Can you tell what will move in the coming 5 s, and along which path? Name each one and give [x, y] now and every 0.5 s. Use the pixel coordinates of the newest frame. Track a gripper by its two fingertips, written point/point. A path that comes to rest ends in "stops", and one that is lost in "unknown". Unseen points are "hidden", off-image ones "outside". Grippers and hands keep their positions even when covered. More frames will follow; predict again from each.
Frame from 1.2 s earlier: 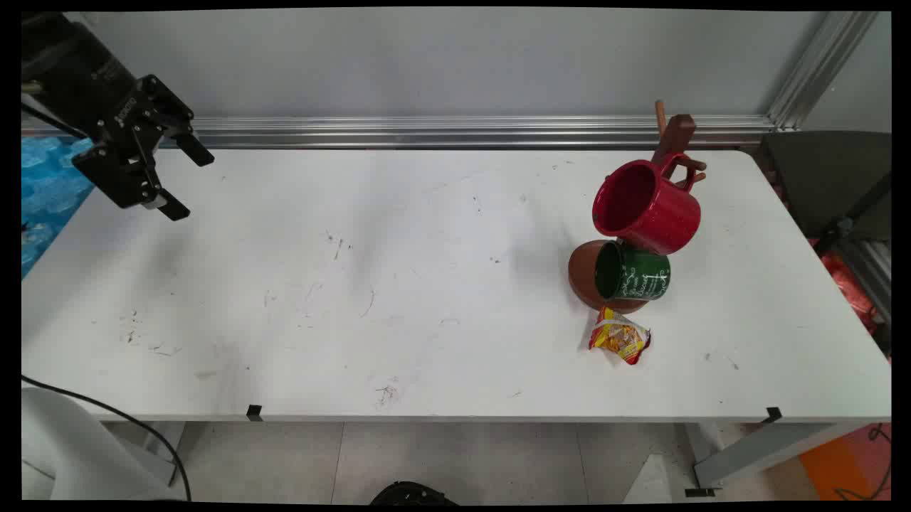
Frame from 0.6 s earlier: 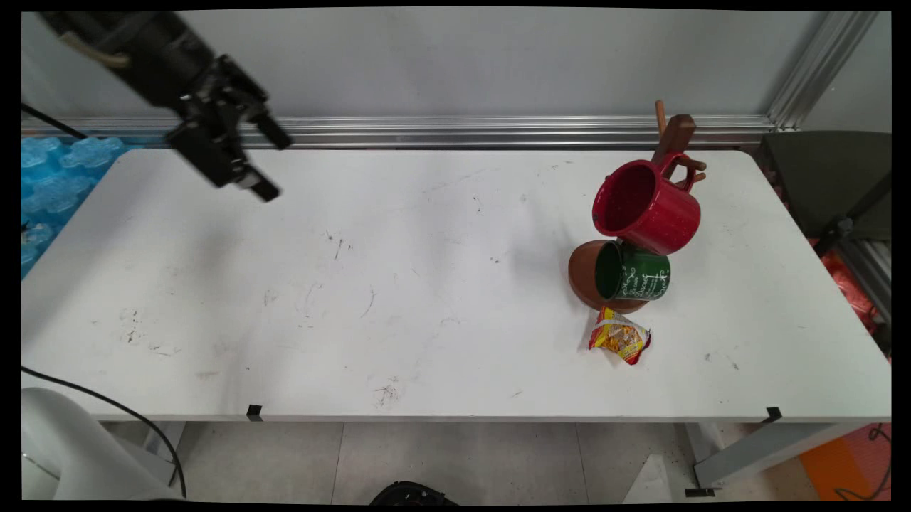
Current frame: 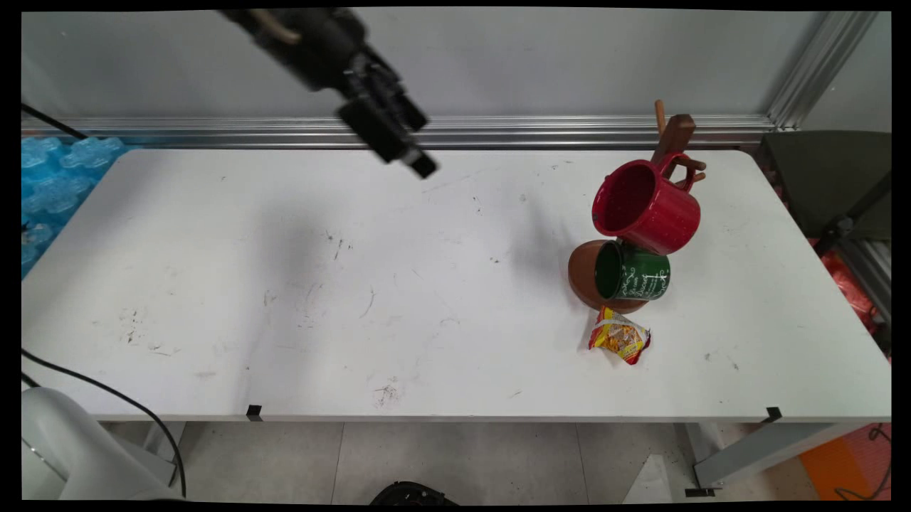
red mug: [648, 205] [648, 205] [648, 205] [648, 205] [648, 205] [648, 205] [650, 204] [655, 203] [675, 202] [677, 210] [596, 215]
robot gripper: [430, 174]/[423, 125] [513, 186]/[503, 149] [595, 198]/[584, 173] [655, 211]/[641, 192] [669, 224]/[649, 202] [677, 233]/[657, 213] [669, 228]/[660, 220] [675, 227]/[666, 218] [695, 226]/[685, 218] [696, 237]/[687, 227] [608, 245]/[602, 233]

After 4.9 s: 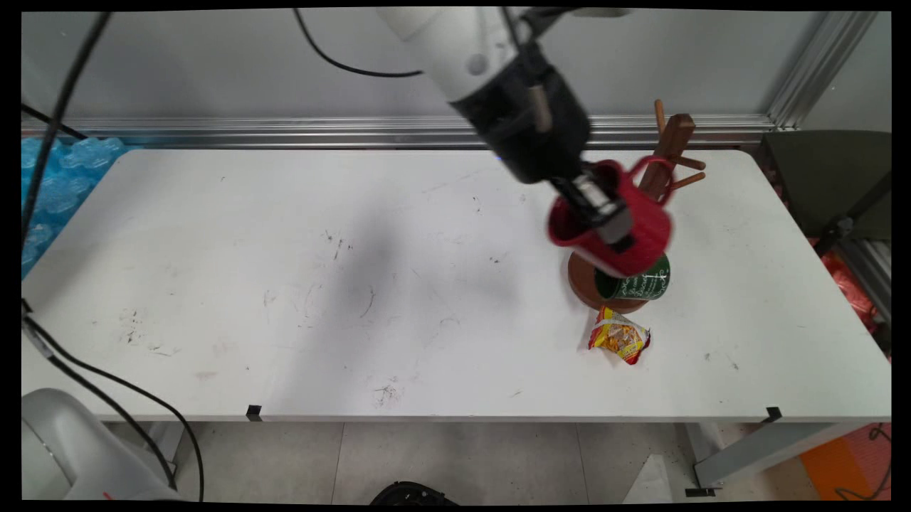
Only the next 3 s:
red mug: [612, 218] [494, 197] [399, 175] [370, 176] [364, 193] [361, 206] [356, 218]
robot gripper: [625, 247]/[619, 236] [496, 226]/[494, 214] [393, 203]/[394, 192] [360, 202]/[362, 190] [350, 218]/[354, 206] [344, 228]/[348, 217] [342, 238]/[345, 226]

